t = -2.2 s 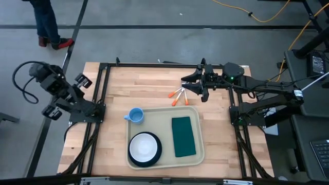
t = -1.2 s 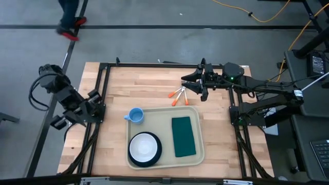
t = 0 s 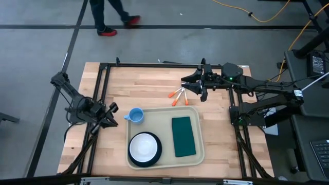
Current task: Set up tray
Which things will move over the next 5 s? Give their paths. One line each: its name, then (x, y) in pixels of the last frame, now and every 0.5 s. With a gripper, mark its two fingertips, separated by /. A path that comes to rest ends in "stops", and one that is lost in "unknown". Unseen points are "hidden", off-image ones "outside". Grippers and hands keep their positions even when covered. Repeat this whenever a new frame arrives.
robot's left gripper: (118, 126)/(118, 126) (126, 112)/(126, 113) (130, 91)/(130, 92) (127, 82)/(127, 84) (133, 78)/(134, 82) stops
robot's right gripper: (181, 85)/(181, 80) (181, 84)/(181, 79) (181, 86)/(181, 80) (181, 86)/(181, 80) (180, 81)/(182, 75) (181, 77)/(183, 72) (182, 73)/(185, 65) (186, 86)/(189, 79) (185, 91)/(191, 86) (181, 94)/(188, 92) (174, 92)/(181, 92)

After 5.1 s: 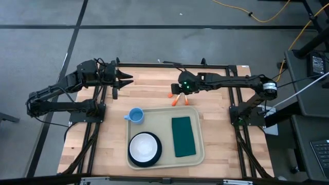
robot's right gripper: (173, 91)/(180, 91) (172, 94)/(179, 97) (175, 94)/(182, 97) (178, 95)/(184, 99) (175, 96)/(182, 100) (176, 94)/(182, 98) (176, 95)/(182, 99) (176, 94)/(182, 98) (176, 95)/(182, 99) (179, 97)/(181, 99) (179, 97)/(180, 98)

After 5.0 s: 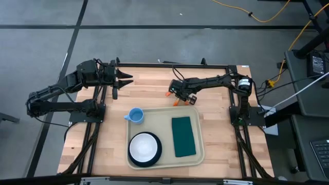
orange-handled knife: (181, 92) (181, 92) (180, 91) (173, 88) (173, 98) (180, 120) (188, 135) stops
robot's right gripper: (179, 97)/(180, 98) (179, 97)/(180, 98) (177, 97)/(178, 97) (171, 91)/(172, 91) (172, 103)/(173, 103) (180, 125)/(181, 125) (188, 140)/(190, 140) (189, 142)/(191, 142) stops

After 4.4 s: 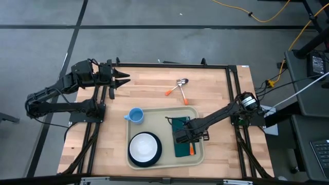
robot's left gripper: (130, 76)/(130, 80) (130, 76)/(130, 79) (130, 76)/(130, 79) (130, 76)/(130, 79) (130, 76)/(130, 79) (130, 76)/(130, 80) (122, 75)/(122, 79) (119, 74)/(119, 78) stops
robot's right gripper: (190, 141)/(191, 141) (189, 143)/(191, 143) (189, 142)/(191, 142) (189, 142)/(192, 142) (184, 138)/(189, 138) (177, 112)/(185, 111) (177, 92)/(186, 90) (177, 95)/(185, 91) (180, 90)/(186, 86) (180, 92)/(186, 89) (179, 94)/(185, 91)

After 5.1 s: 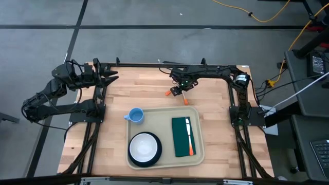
orange-handled fork: (182, 92) (182, 92) (182, 92) (182, 92) (182, 92) (177, 91) (165, 85) (155, 79) (153, 95) stops
robot's left gripper: (119, 72)/(119, 76) (119, 72)/(119, 76) (119, 73)/(119, 76) (119, 72)/(119, 76) (118, 72)/(119, 75) (119, 72)/(119, 75) (119, 77)/(119, 81) (125, 73)/(125, 79) (129, 67)/(131, 75) (133, 74)/(132, 82) (136, 76)/(135, 85)
robot's right gripper: (179, 94)/(185, 91) (180, 93)/(184, 91) (181, 97)/(186, 95) (181, 96)/(185, 95) (182, 95)/(183, 95) (180, 92)/(180, 92) (165, 88)/(166, 87) (156, 85)/(156, 85) (155, 100)/(155, 100) (154, 101)/(154, 101) (155, 103)/(155, 103)

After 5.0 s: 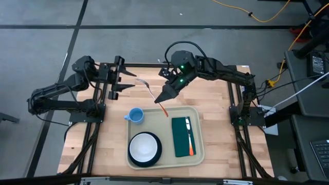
orange-handled fork: (153, 96) (153, 98) (154, 99) (154, 101) (153, 101) (153, 100) (153, 99) (152, 99) (151, 99) (145, 88) (143, 86)
robot's left gripper: (136, 76)/(135, 85) (137, 78)/(136, 87) (141, 77)/(139, 86) (142, 82)/(141, 87) (142, 86)/(142, 86) (143, 86)/(143, 87) (141, 84)/(141, 84) (141, 84)/(141, 84) (140, 84)/(140, 84) (133, 77)/(133, 77) (130, 74)/(130, 74)
robot's right gripper: (155, 103)/(155, 103) (155, 104)/(156, 104) (156, 105)/(156, 105) (156, 108)/(156, 107) (156, 107)/(156, 107) (153, 107)/(154, 106) (153, 106)/(154, 105) (152, 106)/(154, 104) (151, 105)/(153, 102) (153, 107)/(157, 103) (163, 102)/(170, 96)

